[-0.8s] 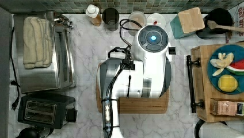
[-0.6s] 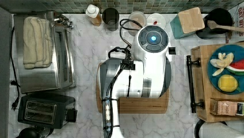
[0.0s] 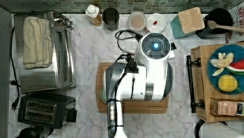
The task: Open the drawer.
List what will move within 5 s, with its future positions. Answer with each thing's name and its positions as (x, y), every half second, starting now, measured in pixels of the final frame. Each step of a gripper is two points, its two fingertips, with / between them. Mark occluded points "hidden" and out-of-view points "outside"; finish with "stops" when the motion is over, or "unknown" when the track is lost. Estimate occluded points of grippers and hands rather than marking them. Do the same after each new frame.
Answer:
wooden drawer with black handle: (219, 83) (219, 83) (219, 83) (219, 83) (219, 83) (219, 83) (219, 83) (219, 83) (218, 83) (217, 83) (210, 84)
gripper: (152, 68)/(134, 60) (163, 72)/(144, 73) (184, 76)/(166, 77) (195, 77)/(177, 77) (198, 78)/(179, 79) (196, 80)/(179, 81) (198, 80)/(181, 80) (196, 79)/(180, 79) (192, 76)/(176, 77) (190, 77)/(175, 77) (186, 78)/(170, 77)

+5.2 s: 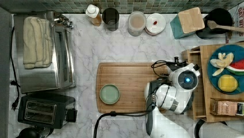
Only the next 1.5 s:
wooden drawer with black handle: (207, 84) (190, 85) (185, 85) (180, 86)
gripper: (181, 79)/(165, 76) (160, 80)/(144, 78) (152, 81)/(138, 77) (152, 81)/(138, 76)

